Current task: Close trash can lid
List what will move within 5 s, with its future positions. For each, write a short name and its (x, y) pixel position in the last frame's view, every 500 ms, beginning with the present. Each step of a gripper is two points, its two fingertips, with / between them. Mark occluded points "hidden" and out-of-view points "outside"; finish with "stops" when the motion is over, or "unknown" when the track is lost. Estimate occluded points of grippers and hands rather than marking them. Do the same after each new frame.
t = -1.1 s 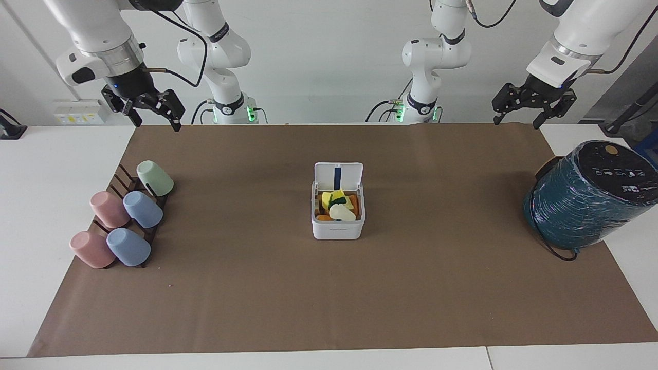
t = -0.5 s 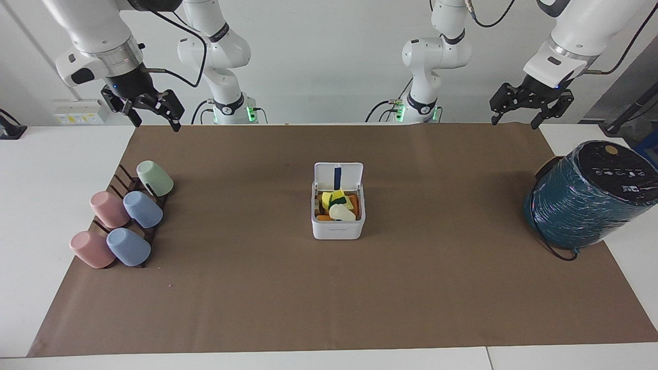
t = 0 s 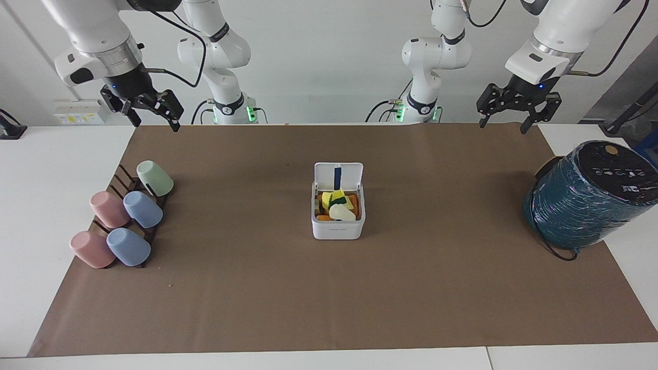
white trash can lid: (338, 176) (338, 176) (338, 176) (338, 176) (338, 176) (338, 179) (338, 187) (337, 200) stops
robot's left gripper: (483, 125)/(522, 131) (446, 131)/(471, 136) (407, 136)/(407, 136) (363, 143)/(363, 143) (345, 161)/(346, 162) (341, 170)/(341, 170) (338, 185)/(338, 185) (333, 201)/(334, 201) (332, 204)/(332, 204) (332, 204)/(332, 205) (339, 196)/(340, 196)

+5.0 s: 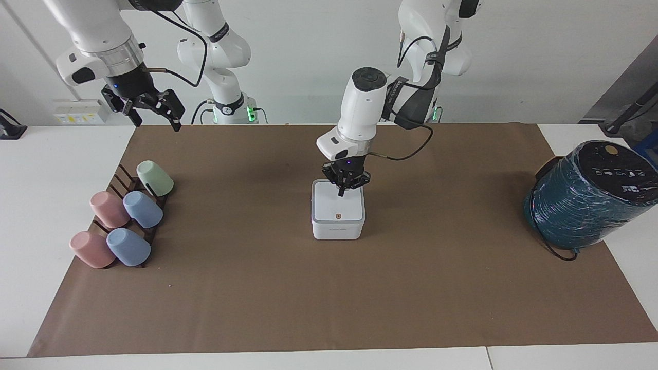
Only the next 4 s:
robot's left gripper: (341, 195)/(341, 195) (379, 183)/(388, 184) (414, 160)/(448, 163) (460, 144)/(495, 149) (493, 131)/(529, 136) (521, 118)/(558, 123) (513, 118)/(550, 122) (511, 120)/(547, 122) unknown

